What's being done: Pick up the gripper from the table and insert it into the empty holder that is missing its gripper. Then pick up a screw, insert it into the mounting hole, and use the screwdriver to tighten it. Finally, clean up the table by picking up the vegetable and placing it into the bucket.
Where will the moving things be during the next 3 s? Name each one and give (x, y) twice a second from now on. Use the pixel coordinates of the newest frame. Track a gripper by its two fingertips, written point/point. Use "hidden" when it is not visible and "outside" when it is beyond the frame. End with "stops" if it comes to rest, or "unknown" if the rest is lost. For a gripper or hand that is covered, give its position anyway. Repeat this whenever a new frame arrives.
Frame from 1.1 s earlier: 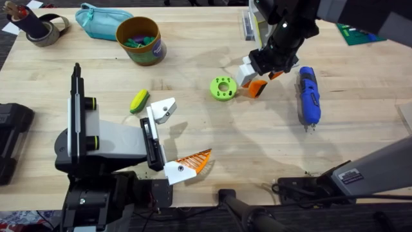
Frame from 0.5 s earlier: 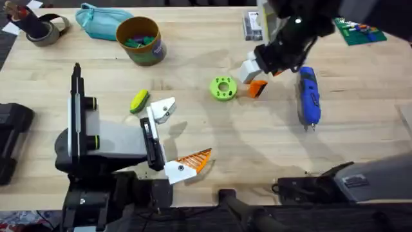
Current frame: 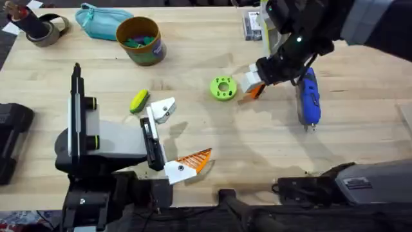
orange gripper finger piece: (257, 88) (257, 88) (258, 87) (259, 85) (260, 83) (253, 61) (243, 34)
right gripper: (248, 93)/(271, 86) (247, 93)/(266, 86) (250, 91)/(265, 86) (254, 88)/(264, 85) (257, 86)/(263, 84) (250, 64)/(253, 61) (239, 37)/(240, 32)

